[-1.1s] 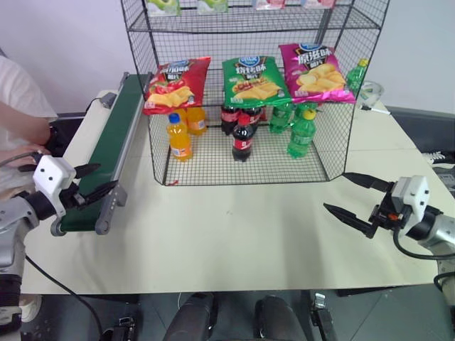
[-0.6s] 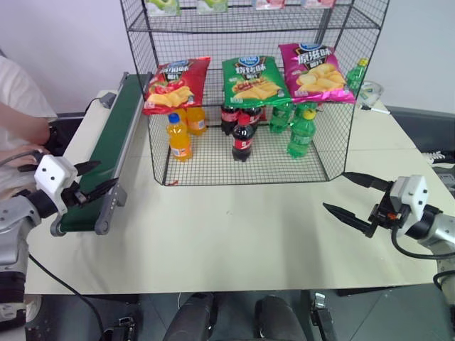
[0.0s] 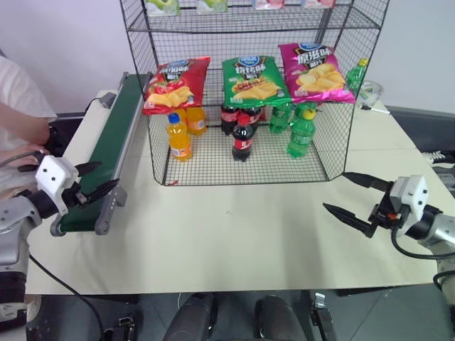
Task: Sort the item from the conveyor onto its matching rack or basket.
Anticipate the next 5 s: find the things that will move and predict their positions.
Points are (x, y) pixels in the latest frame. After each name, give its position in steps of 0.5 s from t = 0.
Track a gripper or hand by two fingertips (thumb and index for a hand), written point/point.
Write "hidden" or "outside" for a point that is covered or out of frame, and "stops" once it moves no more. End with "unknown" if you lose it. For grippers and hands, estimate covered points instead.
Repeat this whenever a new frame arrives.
red chip bag: (177, 86) (177, 86) (177, 86) (172, 72) (142, 54) (121, 68) (130, 86) (124, 99) (118, 113) (111, 130) (105, 147)
left gripper: (102, 163)/(119, 179) (102, 163)/(120, 179) (104, 163)/(122, 179) (108, 163)/(126, 179) (106, 163)/(125, 178) (100, 164)/(119, 180) (95, 168)/(115, 185) (88, 175)/(107, 194) (64, 204)/(80, 227) (60, 209)/(74, 229) (57, 215)/(69, 232)
right gripper: (341, 173)/(323, 203) (341, 173)/(323, 203) (341, 172)/(322, 202) (339, 170)/(321, 200) (336, 168)/(319, 197) (333, 165)/(316, 195) (326, 166)/(310, 195) (313, 172)/(300, 201) (279, 183)/(274, 217) (275, 182)/(270, 216) (273, 181)/(268, 214)
human hand on the right: (39, 146)/(50, 152) (39, 146)/(49, 152) (70, 125)/(84, 134) (119, 75)/(131, 87) (107, 46)/(111, 53) (107, 64)/(112, 71) (90, 111)/(97, 118) (40, 145)/(47, 151) (18, 146)/(28, 150) (19, 147)/(30, 151) (21, 148)/(32, 151)
human hand on the left: outside outside outside outside (7, 70)/(1, 64) (6, 63)/(1, 46) outside outside outside outside outside

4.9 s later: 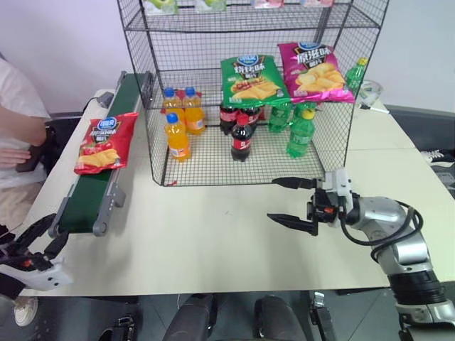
red chip bag: (106, 143) (99, 163) (87, 188) (81, 210) (82, 204) (96, 161) (154, 96) (168, 72) (171, 78) (172, 81) (173, 85)
left gripper: (56, 214)/(69, 231) (59, 221)/(71, 237) (58, 222)/(74, 234) (65, 212)/(70, 221) (78, 212)/(77, 218) (90, 157)/(90, 165) (146, 91)/(145, 99) (162, 67)/(161, 74) (161, 77)/(166, 88) (150, 92)/(165, 109) (139, 106)/(164, 129)
right gripper: (272, 181)/(267, 215) (277, 178)/(272, 212) (277, 176)/(271, 210) (277, 177)/(271, 210) (280, 178)/(274, 211) (286, 164)/(276, 197) (289, 140)/(272, 167) (288, 142)/(269, 168) (290, 144)/(270, 170) (293, 147)/(273, 174) (295, 150)/(276, 178)
human hand on the right: (19, 148)/(31, 152) (28, 146)/(40, 148) (28, 147)/(38, 149) (28, 148)/(38, 150) (28, 148)/(38, 150) (28, 147)/(40, 149) (28, 148)/(39, 150) (27, 148)/(37, 150) outside outside outside

